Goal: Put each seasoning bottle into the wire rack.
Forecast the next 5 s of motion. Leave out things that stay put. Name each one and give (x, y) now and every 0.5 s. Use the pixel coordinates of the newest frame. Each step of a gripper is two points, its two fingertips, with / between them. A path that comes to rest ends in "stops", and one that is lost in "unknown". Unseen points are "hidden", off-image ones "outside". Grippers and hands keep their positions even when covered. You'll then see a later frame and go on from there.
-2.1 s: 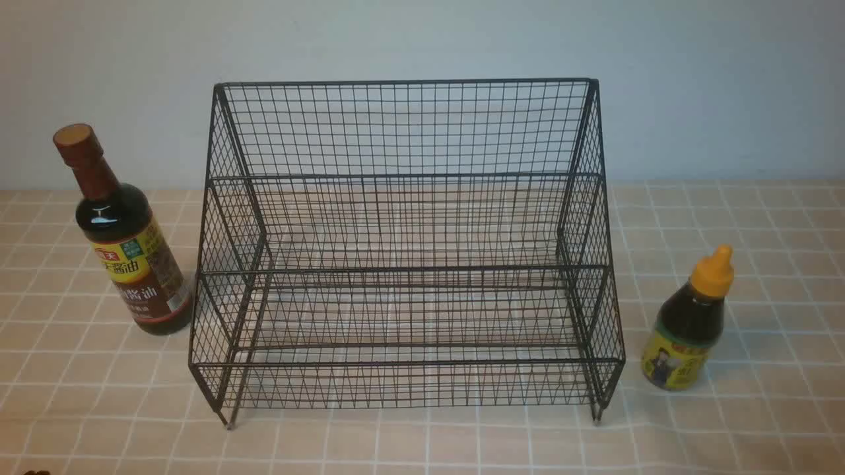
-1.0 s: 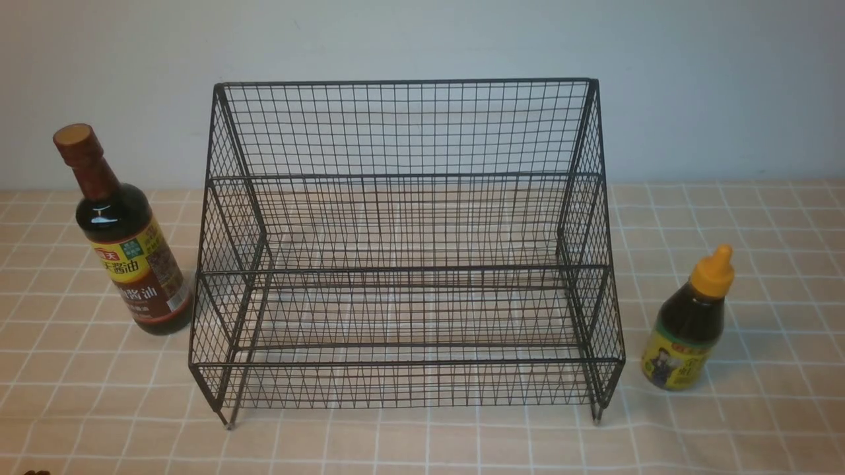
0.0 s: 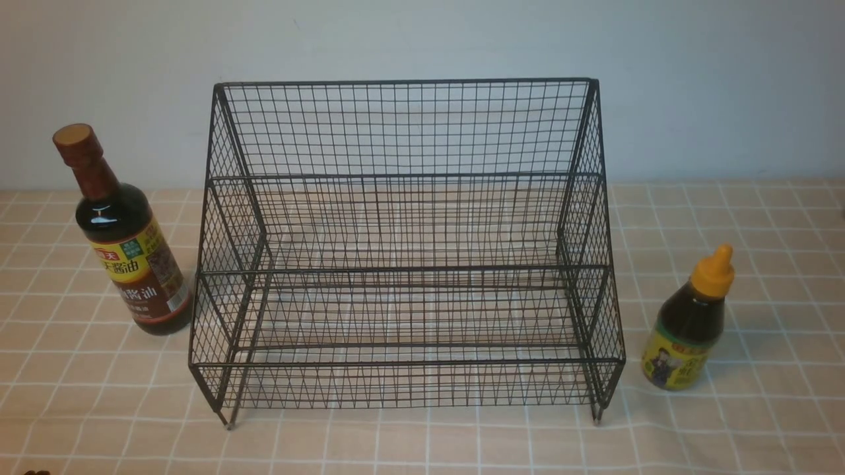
small sauce bottle with yellow nozzle cap: (687, 326) (687, 326) (687, 326) (692, 315) (742, 189) (655, 242) (567, 296) (529, 323) stops
robot's right gripper: outside (708, 267)/(773, 264) (675, 294)/(737, 280) (686, 288)/(719, 280) (744, 159)/(783, 142) (549, 222)/(577, 200) (510, 289)/(536, 272) (549, 272)/(585, 249) outside outside outside

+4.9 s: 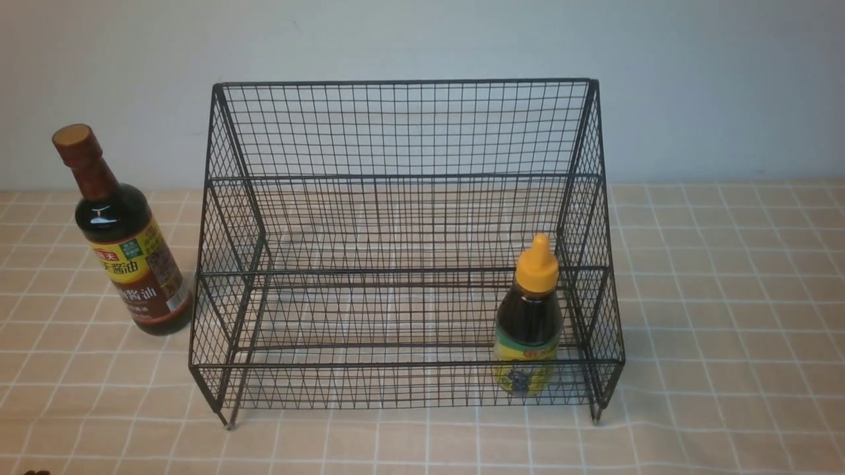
tall soy sauce bottle with brown cap: (128, 241) (128, 241) (128, 241) (128, 241) (128, 241) (128, 241) (128, 241) (126, 242) (117, 244) (107, 246) (91, 210)
robot's left gripper: outside outside outside outside outside outside outside outside/(73, 129) (38, 142)/(111, 130) (64, 154)/(97, 149) (8, 52)/(52, 54)

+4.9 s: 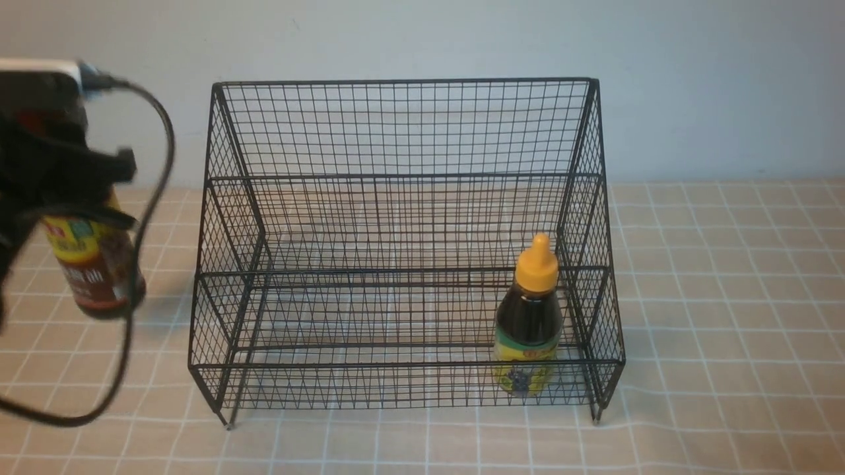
tall soy sauce bottle with brown cap: (77, 215) (151, 188) (225, 160) (279, 164) (304, 216) (314, 236) stops
robot's left gripper: (33, 99)/(72, 100) outside outside (272, 58)/(304, 62) (304, 150)/(333, 158) (280, 119)/(336, 134) (147, 184)/(151, 185) (8, 342)/(8, 342) outside outside outside

